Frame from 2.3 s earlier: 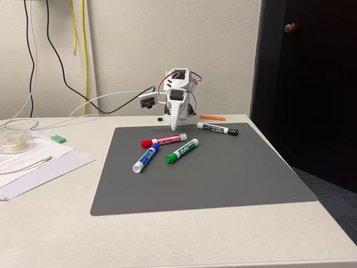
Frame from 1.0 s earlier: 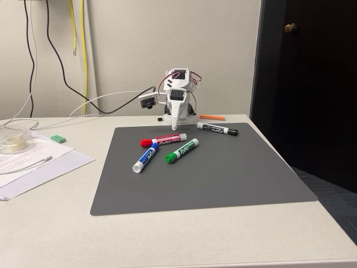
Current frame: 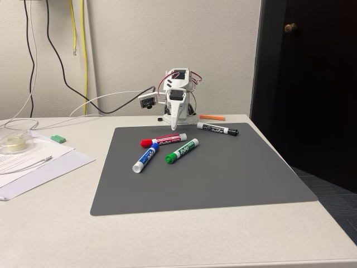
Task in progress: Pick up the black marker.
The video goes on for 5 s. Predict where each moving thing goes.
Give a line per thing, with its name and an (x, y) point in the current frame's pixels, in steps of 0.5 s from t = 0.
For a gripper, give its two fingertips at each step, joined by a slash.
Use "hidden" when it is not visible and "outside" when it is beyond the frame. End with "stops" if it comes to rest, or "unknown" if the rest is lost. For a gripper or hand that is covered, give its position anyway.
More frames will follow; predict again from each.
white robot gripper: (173, 130)/(174, 128) (173, 130)/(174, 128) (173, 130)/(174, 128) (182, 120)/(179, 120) (190, 111)/(184, 111) (198, 101)/(189, 103) (211, 109)/(204, 110) (217, 111)/(210, 112) (212, 112)/(207, 113) (210, 117)/(207, 119) (212, 119)/(209, 122)

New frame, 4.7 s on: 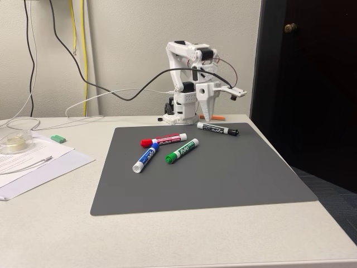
black marker: (218, 129) (218, 129) (218, 129) (218, 129) (218, 129) (218, 129) (216, 130) (214, 131) (215, 127) (225, 113) (231, 91)
white robot gripper: (210, 119)/(208, 122) (213, 118)/(210, 122) (215, 118)/(213, 121) (218, 117)/(215, 121) (220, 122)/(216, 125) (220, 125)/(215, 130) (218, 129)/(213, 134) (215, 131)/(212, 135) (216, 127)/(212, 131) (227, 112)/(221, 116) (235, 91)/(227, 97)

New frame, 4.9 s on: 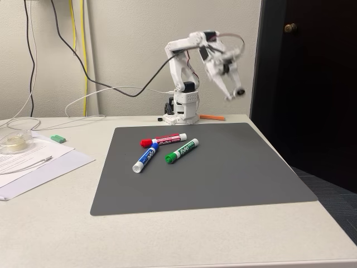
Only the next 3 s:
black marker: (235, 94) (216, 81) (191, 79) (172, 91) (173, 104) (177, 109) (181, 103)
white robot gripper: (239, 94)/(230, 100) (220, 79)/(213, 86) (194, 76)/(191, 83) (173, 89)/(173, 96) (174, 102)/(174, 108) (178, 107)/(178, 113) (182, 101)/(182, 107)

